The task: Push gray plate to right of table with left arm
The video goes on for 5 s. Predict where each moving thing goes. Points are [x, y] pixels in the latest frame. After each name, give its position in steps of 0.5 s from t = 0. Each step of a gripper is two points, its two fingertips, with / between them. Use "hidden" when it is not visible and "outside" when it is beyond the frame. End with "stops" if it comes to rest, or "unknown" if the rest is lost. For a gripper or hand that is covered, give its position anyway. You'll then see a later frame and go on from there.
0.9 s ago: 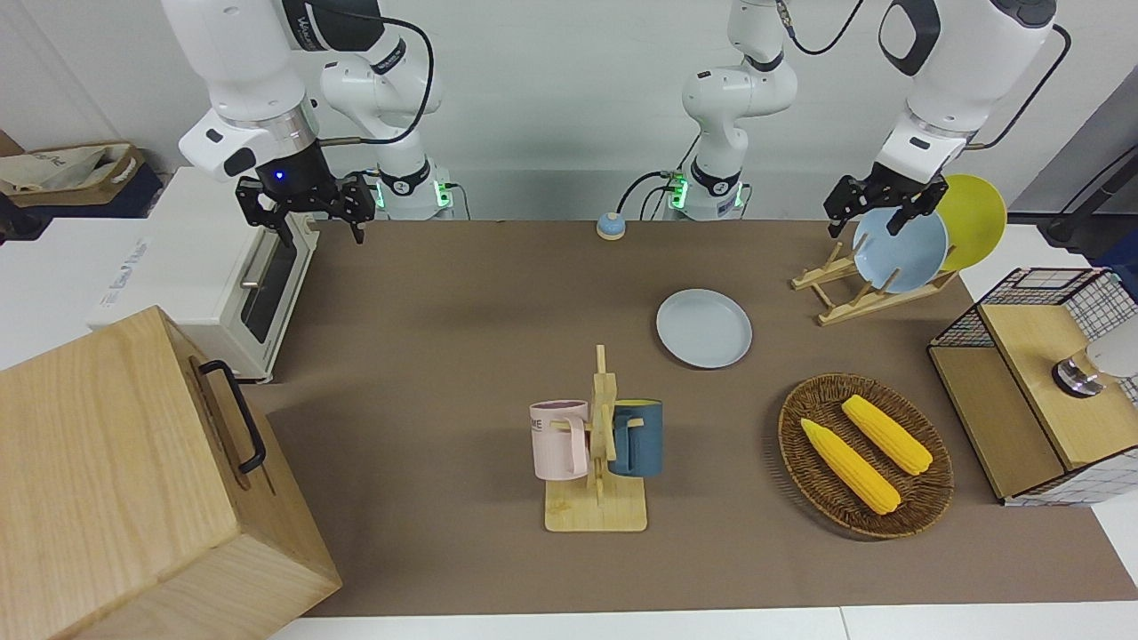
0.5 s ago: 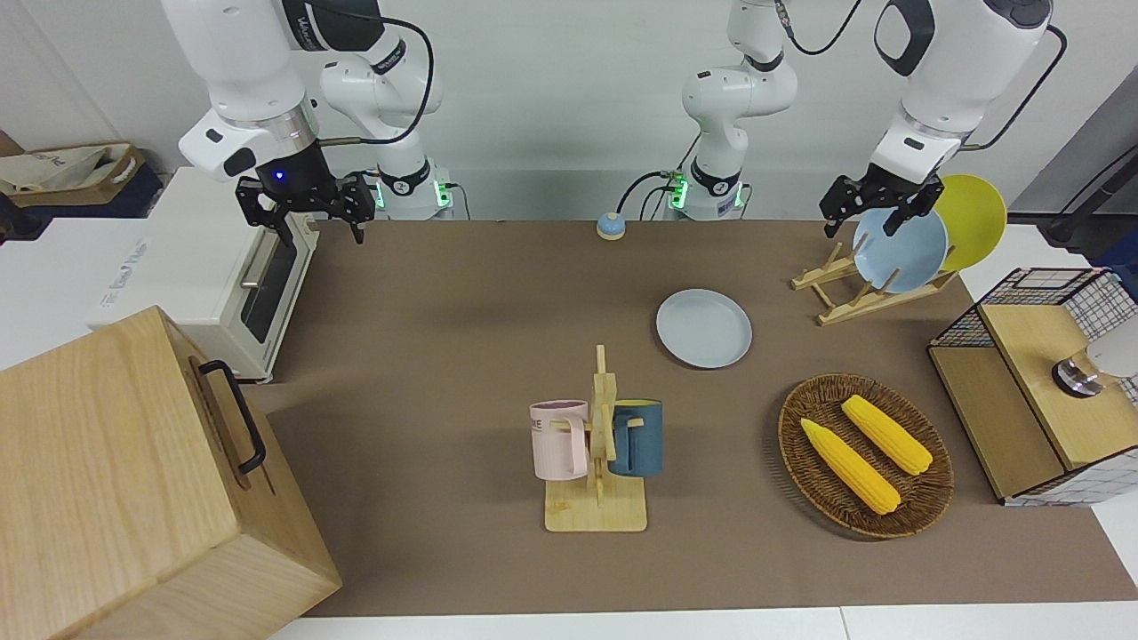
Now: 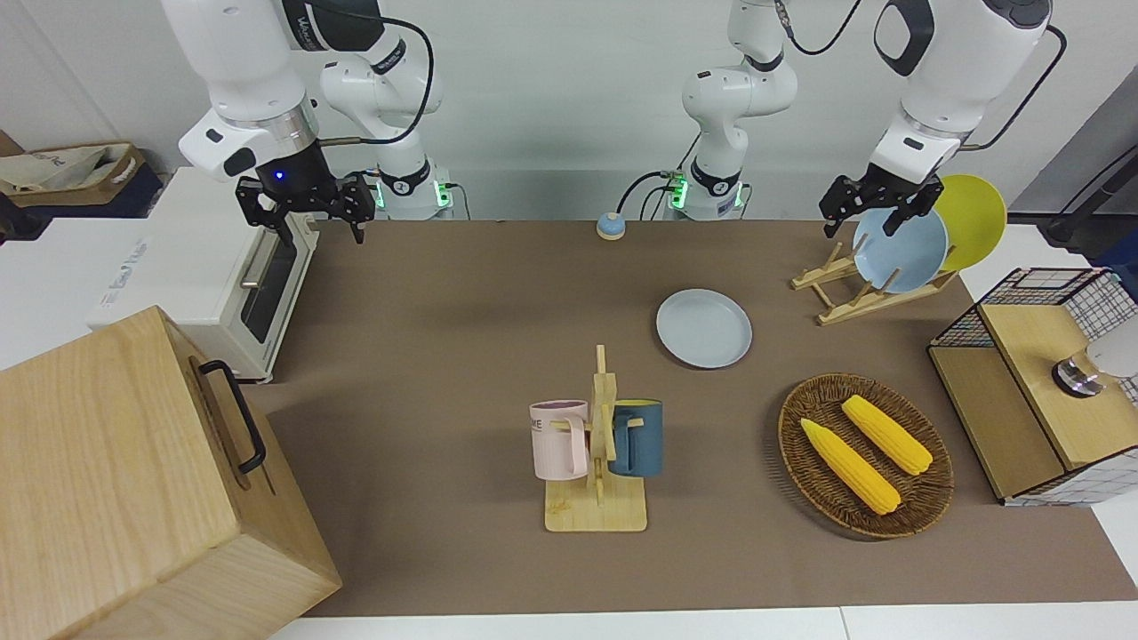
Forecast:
gray plate: [704, 327] [704, 327] [704, 327] [704, 327] [704, 327] [704, 327] [704, 327] [704, 327] [703, 327] [701, 327] [666, 323]
robot's left gripper: [826, 234]/[881, 232] [800, 238]/[854, 235] [776, 258]/[826, 255] [756, 278]/[804, 276] [738, 294]/[783, 291] [723, 310]/[764, 306] [718, 318]/[758, 314] [719, 319]/[757, 315] [735, 321]/[741, 321] [738, 321]/[739, 321] [704, 317]/[704, 317]

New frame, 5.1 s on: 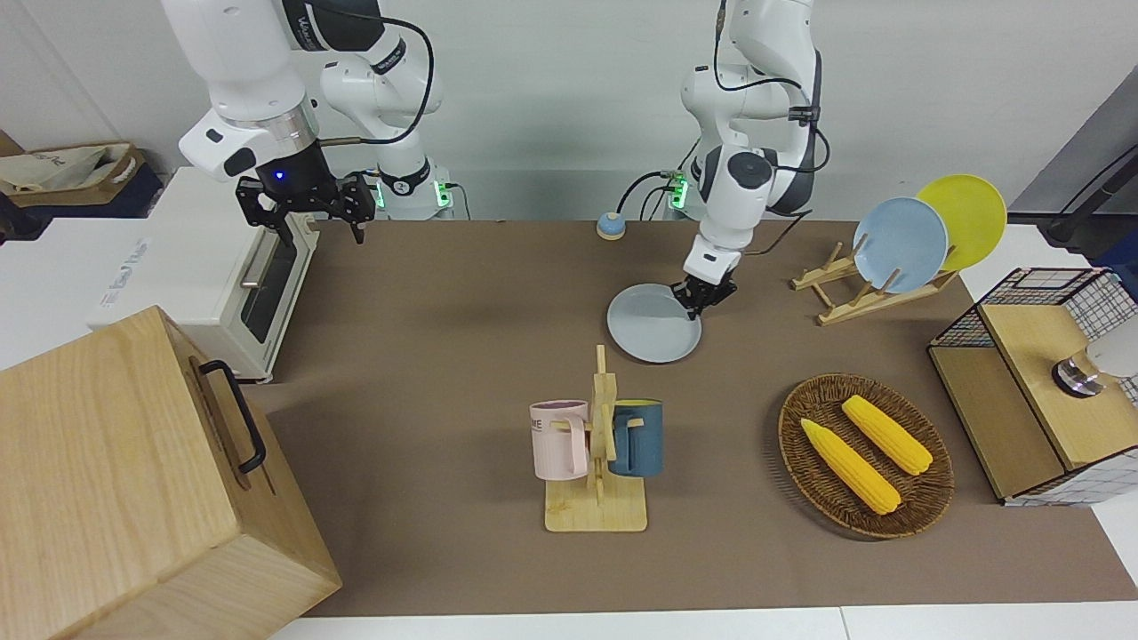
gray plate: [654, 322] [595, 317] [540, 313] [509, 313] [478, 313] [468, 313] stops
robot's left gripper: [690, 316]/[691, 316] [638, 308]/[638, 308] [575, 302]/[575, 302] [532, 299]/[533, 299] [511, 300]/[512, 300] [502, 303]/[518, 301] [491, 302]/[531, 296] [512, 306]/[553, 299] [611, 290]/[656, 284] [692, 275]/[739, 272] [774, 249]/[825, 250]

